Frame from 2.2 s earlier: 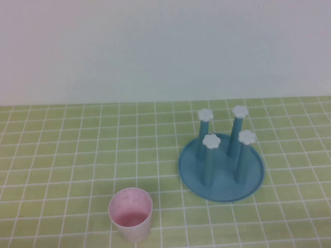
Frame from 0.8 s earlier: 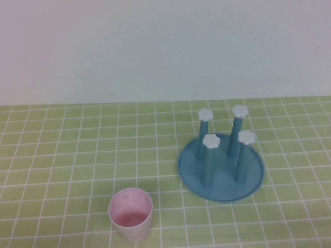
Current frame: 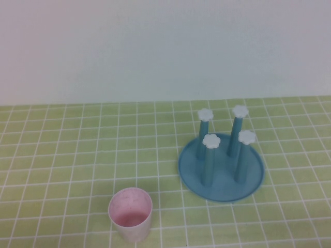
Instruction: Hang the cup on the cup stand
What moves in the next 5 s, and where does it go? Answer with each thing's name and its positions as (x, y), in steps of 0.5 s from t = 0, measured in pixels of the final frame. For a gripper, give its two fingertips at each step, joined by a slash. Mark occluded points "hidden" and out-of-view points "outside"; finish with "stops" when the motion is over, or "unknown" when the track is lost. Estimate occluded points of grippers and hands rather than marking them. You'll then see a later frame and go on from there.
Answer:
robot's left gripper: outside outside outside outside outside outside outside (12, 219)/(15, 219) (72, 171)/(99, 173) (116, 192)/(136, 196) (122, 196)/(127, 198)

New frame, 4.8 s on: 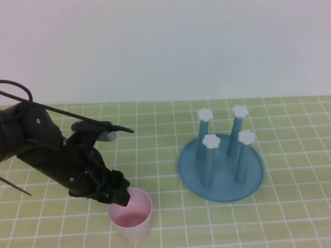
pink cup: (131, 214) (134, 211) (215, 156) (305, 149) hidden hidden hidden hidden hidden hidden hidden
robot's left gripper: (116, 197)/(133, 201) (125, 202)/(125, 202) (202, 134)/(202, 134) (325, 134)/(325, 134) outside outside outside outside outside outside outside

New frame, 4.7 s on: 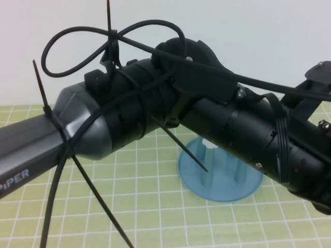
pink cup: hidden hidden (329, 94) hidden hidden hidden hidden hidden hidden hidden (307, 36)
robot's left gripper: outside outside outside outside outside outside outside outside outside (235, 91)/(235, 92) (122, 67)/(122, 67)

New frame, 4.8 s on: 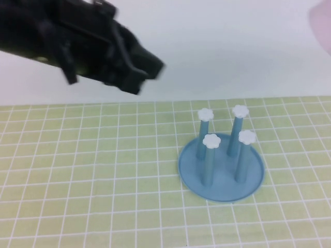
pink cup: (326, 25) (278, 52) (231, 80) (204, 108) (205, 130) (203, 130) stops
robot's left gripper: (155, 63)/(155, 63) (83, 83)/(84, 83) (45, 115)/(45, 115) (49, 133)/(50, 133) (51, 141)/(51, 141) (26, 123)/(26, 123) (2, 189)/(2, 189) (12, 207)/(12, 207) outside outside outside
robot's right gripper: outside outside (193, 63)/(212, 49) (181, 109)/(197, 95) (179, 120)/(196, 105) (195, 66)/(214, 48) (236, 10)/(237, 10) (284, 143)/(284, 143) (315, 169)/(315, 169) (318, 165)/(318, 165) outside

